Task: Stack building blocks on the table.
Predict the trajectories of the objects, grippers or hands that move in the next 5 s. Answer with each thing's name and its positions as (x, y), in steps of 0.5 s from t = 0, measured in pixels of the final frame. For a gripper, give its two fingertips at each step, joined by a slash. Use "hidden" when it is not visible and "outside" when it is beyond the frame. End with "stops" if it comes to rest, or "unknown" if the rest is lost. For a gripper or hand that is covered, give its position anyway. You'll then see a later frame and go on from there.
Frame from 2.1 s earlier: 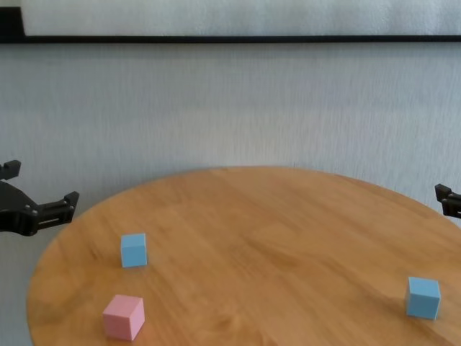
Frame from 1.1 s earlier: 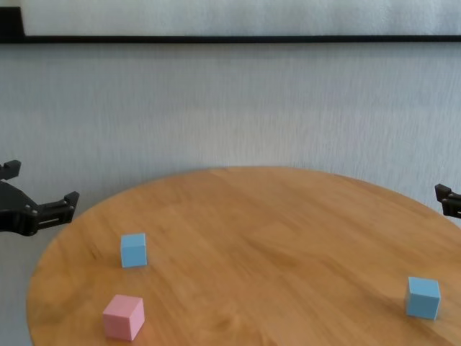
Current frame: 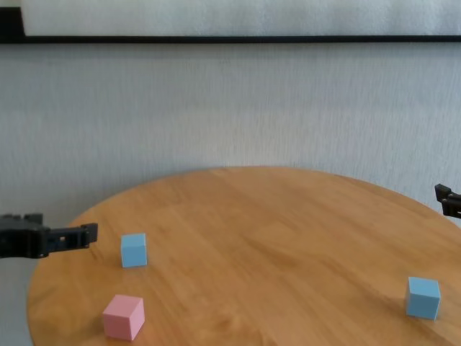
robot's left gripper: (40, 211)/(90, 223) (63, 230)/(111, 239) (83, 244)/(129, 260) (98, 259)/(142, 280) (103, 279)/(144, 305) (102, 289)/(143, 316) (96, 286)/(139, 310) (95, 281)/(138, 305) (96, 279)/(140, 303) (95, 280)/(139, 302) (95, 283)/(138, 306)

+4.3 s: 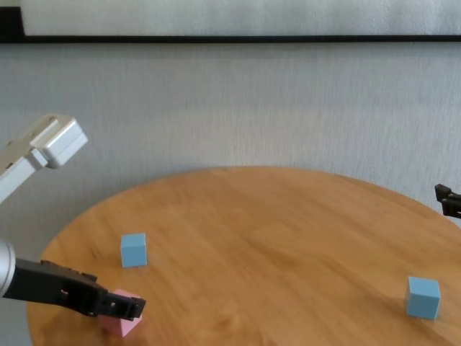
pink cube: (121, 312) (120, 312) (120, 312) (120, 311) (119, 309) (117, 307) (116, 301) (131, 284) (162, 269) (204, 259) (236, 270)
robot's left gripper: (95, 280)/(139, 302) (94, 282)/(138, 304) (93, 284)/(136, 309) (93, 284)/(136, 309) (97, 285)/(135, 307) (103, 288)/(128, 303) (107, 286)/(124, 297) (122, 268)/(139, 279) (162, 249)/(177, 261) (204, 242)/(217, 256) (242, 253)/(254, 267)

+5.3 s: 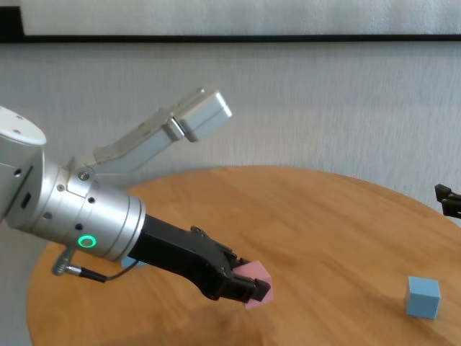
pink cube: (252, 284) (260, 289) (263, 295) (265, 302) (265, 308) stops
robot's left gripper: (254, 264)/(266, 280) (264, 271)/(276, 288) (268, 277)/(280, 294) (265, 285)/(275, 303) (266, 286)/(277, 305) (264, 286)/(275, 305) (262, 280)/(279, 309) (258, 245)/(287, 281) (221, 182)/(261, 206) (183, 143)/(228, 156) (168, 130)/(214, 141)

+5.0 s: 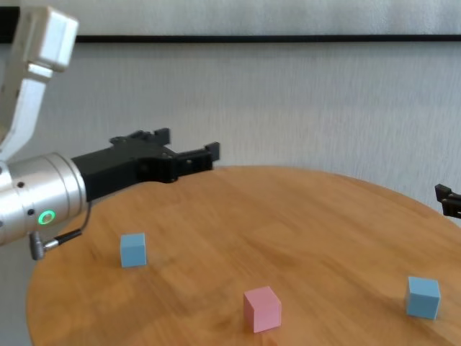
robot's right gripper: (433, 189)/outside (434, 188)/outside (428, 193)/outside (413, 228)/(446, 193) (406, 263)/(433, 223) (403, 286)/(426, 244) (400, 300)/(422, 259) (404, 312)/(426, 271) (404, 315)/(427, 275) stops

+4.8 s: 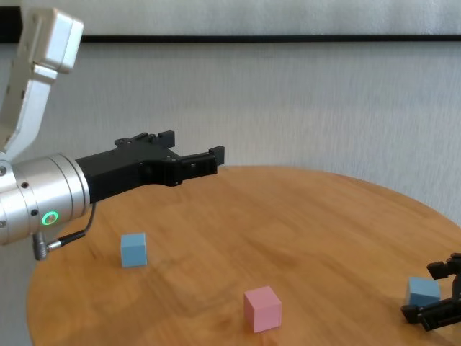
blue cube: (423, 297) (423, 297) (423, 295) (426, 293) (426, 292) (425, 289) (410, 282) (380, 273) (345, 271) (310, 275) (274, 278)
robot's left gripper: (171, 131)/(217, 145) (171, 131)/(217, 145) (171, 131)/(217, 145) (171, 131)/(217, 145) (171, 131)/(217, 145) (171, 131)/(217, 145) (159, 131)/(206, 144) (149, 132)/(197, 144) stops
robot's right gripper: (401, 315)/(424, 276) (401, 313)/(423, 277) (404, 308)/(420, 282) (408, 302)/(418, 287) (409, 301)/(418, 287) (407, 299)/(416, 285) (392, 291)/(402, 277) (357, 280)/(369, 268) (308, 274)/(323, 264) (271, 282)/(288, 271) (251, 284)/(269, 273)

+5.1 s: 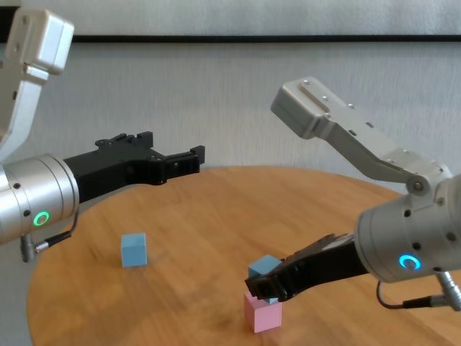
blue cube: (267, 279) (265, 281) (262, 283) (261, 284) stops
robot's right gripper: (249, 284)/(267, 273) (241, 285)/(259, 275) (240, 288)/(258, 278) (239, 292)/(257, 282) (238, 293)/(256, 283) (236, 294)/(257, 282) (228, 300)/(264, 279) (223, 289)/(270, 260) (233, 245)/(283, 215) (267, 186)/(319, 157) (288, 148)/(344, 121)

